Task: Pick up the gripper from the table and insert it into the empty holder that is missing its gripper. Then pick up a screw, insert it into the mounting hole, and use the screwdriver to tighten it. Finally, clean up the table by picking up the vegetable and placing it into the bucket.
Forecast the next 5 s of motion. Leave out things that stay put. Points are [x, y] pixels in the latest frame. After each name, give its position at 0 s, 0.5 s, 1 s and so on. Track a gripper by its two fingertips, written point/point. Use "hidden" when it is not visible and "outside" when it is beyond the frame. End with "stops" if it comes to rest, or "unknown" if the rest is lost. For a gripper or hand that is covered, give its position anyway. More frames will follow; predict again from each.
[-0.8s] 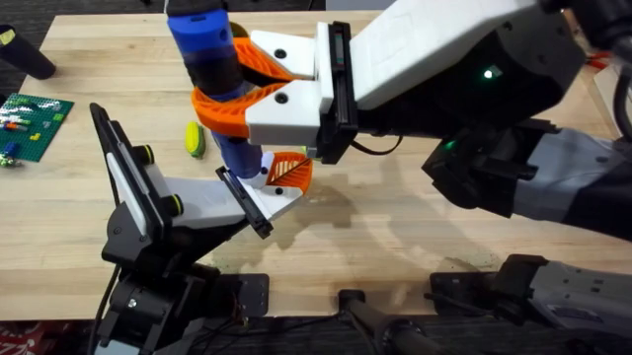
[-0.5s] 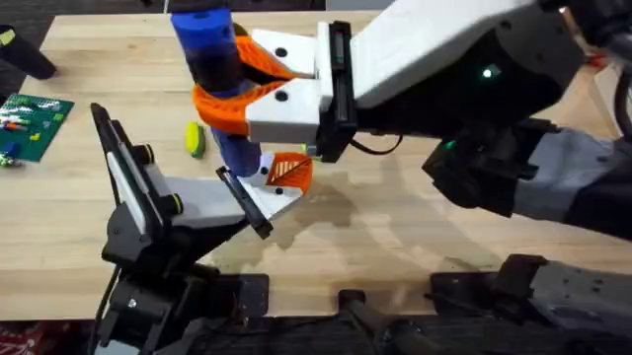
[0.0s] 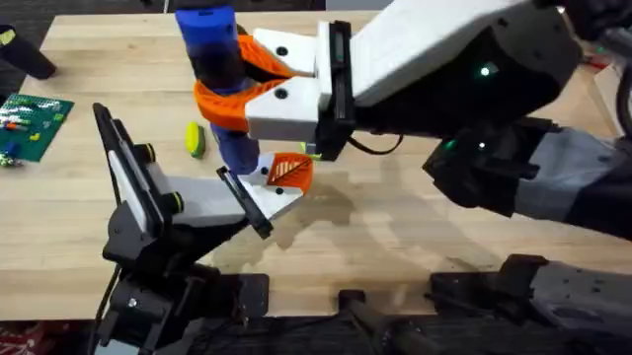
blue electric screwdriver: [222, 84] [223, 85] [243, 72] [245, 71] [241, 76] [238, 79] [236, 80] stops
right gripper: [196, 88]/[205, 50] [196, 89]/[206, 51] [219, 78]/[229, 39] [219, 75]/[229, 33] [216, 82]/[224, 39] [213, 86]/[220, 43] [211, 88]/[218, 45] [211, 90]/[217, 47] stops

